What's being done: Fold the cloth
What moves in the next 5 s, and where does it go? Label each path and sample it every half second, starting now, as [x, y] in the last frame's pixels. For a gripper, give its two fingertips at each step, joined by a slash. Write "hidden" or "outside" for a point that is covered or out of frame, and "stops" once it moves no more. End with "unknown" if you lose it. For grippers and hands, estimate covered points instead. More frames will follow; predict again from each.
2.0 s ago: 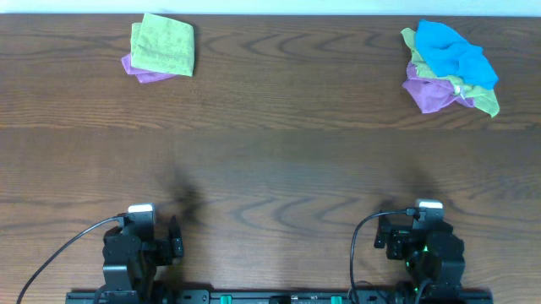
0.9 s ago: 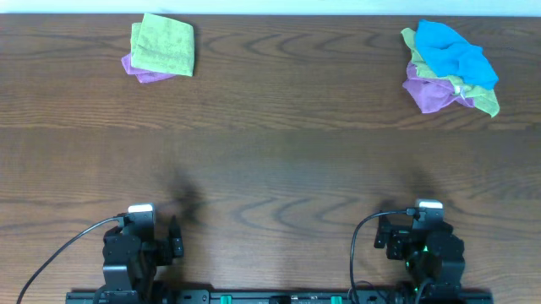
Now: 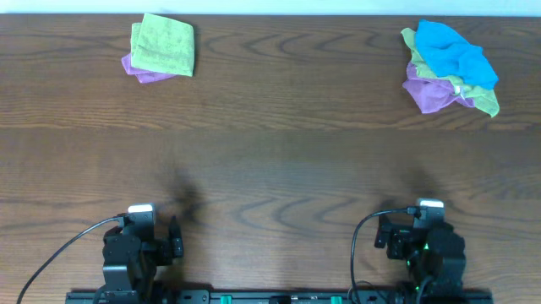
blue cloth: [455, 54] [455, 54] [455, 54] [455, 54] [455, 54] [455, 54] [455, 54] [449, 60] [422, 92] [392, 148] [360, 203]
robot's right gripper: [382, 213]/[426, 216] [401, 170]/[448, 178] [433, 105]/[477, 122] [450, 73]/[494, 91] [457, 61]/[490, 84] [452, 47]/[478, 67] [452, 57]/[464, 67] [462, 60]/[462, 60] [449, 69]/[449, 69] [411, 141]/[411, 141] [380, 212]/[380, 212]

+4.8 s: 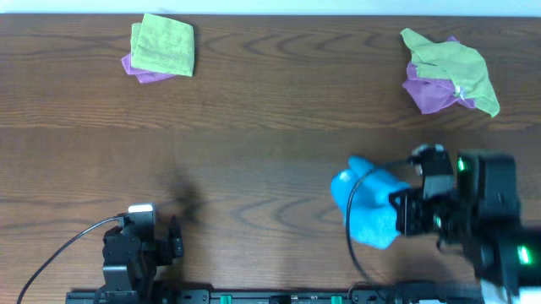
blue cloth: [371, 202] [343, 205] [331, 163] [318, 120] [310, 93] [321, 127] [324, 138] stops
robot's right gripper: [390, 197]/[390, 197] [355, 181]/[355, 181] [318, 122]/[318, 122] [316, 45]/[316, 45] [330, 94]/[330, 94] [349, 157]/[356, 157] [339, 160]/[380, 162] [348, 190]/[383, 196] [341, 191]/[369, 202] [369, 184]/[399, 184] [343, 179]/[364, 190]

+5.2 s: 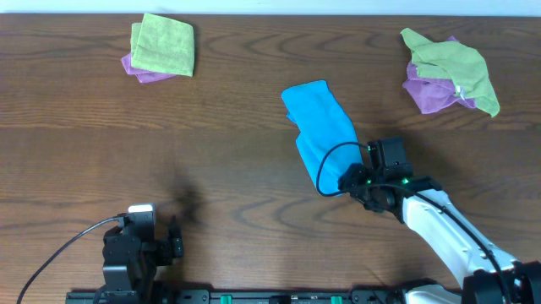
blue cloth: [325, 139] [322, 135] [320, 132] [321, 145] [322, 168] [325, 171] [300, 114] stops
robot's left gripper: [132, 220]/[175, 218] [132, 220]/[175, 218] [132, 220]/[175, 218] [131, 221]/[174, 218] [123, 222]/[167, 217] [130, 218]/[173, 215] [133, 218]/[176, 215] [145, 204]/[186, 206] [147, 179]/[188, 177] [179, 159]/[212, 152] [183, 164]/[211, 144]
robot's right gripper: [340, 180]/[357, 192] [339, 168]/[353, 178] [345, 160]/[345, 160] [290, 135]/[290, 135] [311, 134]/[311, 134] [313, 121]/[313, 121] [361, 64]/[396, 75] [348, 114]/[380, 122] [320, 140]/[346, 146] [307, 141]/[328, 145] [310, 137]/[325, 140]

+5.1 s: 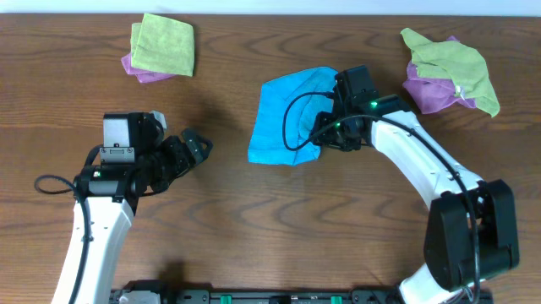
blue cloth: [298, 114] [298, 114] [302, 120] [315, 132] [324, 137] stops
robot's left gripper: [183, 164]/[211, 143] [185, 167]/[211, 143] [185, 163]/[211, 137] [208, 167]/[232, 141] [209, 164]/[233, 140] [229, 166]/[252, 145] [253, 174]/[275, 156] [269, 175]/[292, 160] [283, 171]/[284, 171] [279, 163]/[279, 163] [279, 163]/[279, 162]
robot's right gripper: [310, 137]/[325, 141] [306, 143]/[313, 144] [331, 156]/[331, 156] [365, 161]/[389, 168] [368, 175]/[400, 188] [367, 194]/[388, 211] [377, 185]/[394, 203] [374, 184]/[391, 203] [373, 184]/[390, 202] [379, 176]/[397, 192] [371, 174]/[385, 189]

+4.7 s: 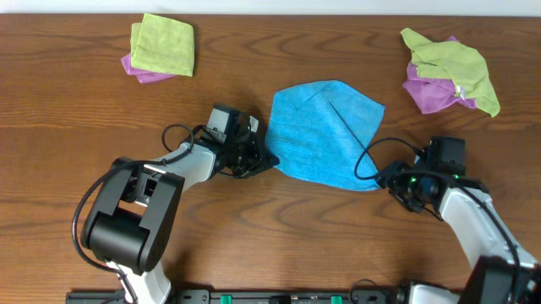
blue cloth: [325, 135] [325, 135] [324, 135] [321, 131] [310, 130] [309, 102] [310, 52] [304, 90] [296, 117] [295, 128] [295, 139]
robot's left gripper: [278, 162]/[279, 162] [279, 163]/[280, 163] [278, 162]/[279, 162] [266, 143]/[266, 143] [249, 113]/[250, 113] [245, 72]/[246, 71] [244, 46]/[245, 46] [243, 98]/[244, 98] [237, 148]/[238, 148] [236, 185]/[237, 185] [236, 178]/[236, 178]
robot's right gripper: [376, 176]/[391, 190] [367, 172]/[380, 185] [371, 176]/[371, 176] [372, 159]/[372, 159] [373, 117]/[373, 117] [369, 66]/[369, 66] [371, 48]/[371, 48] [363, 99]/[363, 99] [354, 151]/[354, 151] [353, 182]/[353, 182] [352, 179]/[352, 179]

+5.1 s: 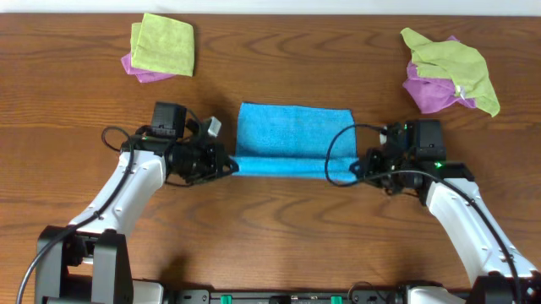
blue cloth: [295, 141] [296, 134] [297, 131] stops
robot's left gripper: [236, 169]/[237, 168] [236, 132]/[236, 132] [237, 117]/[237, 117] [238, 113]/[238, 113] [236, 114]/[237, 114] [220, 113]/[227, 108] [210, 103]/[219, 97] [248, 103]/[249, 103] [255, 122]/[256, 122] stops
robot's right gripper: [353, 167]/[353, 167] [355, 139]/[355, 139] [353, 125]/[353, 125] [351, 122]/[351, 122] [349, 120]/[349, 120] [351, 114]/[365, 123] [356, 111]/[375, 126] [354, 125]/[375, 153] [346, 142]/[364, 169] [340, 130]/[351, 153] [340, 133]/[344, 140]

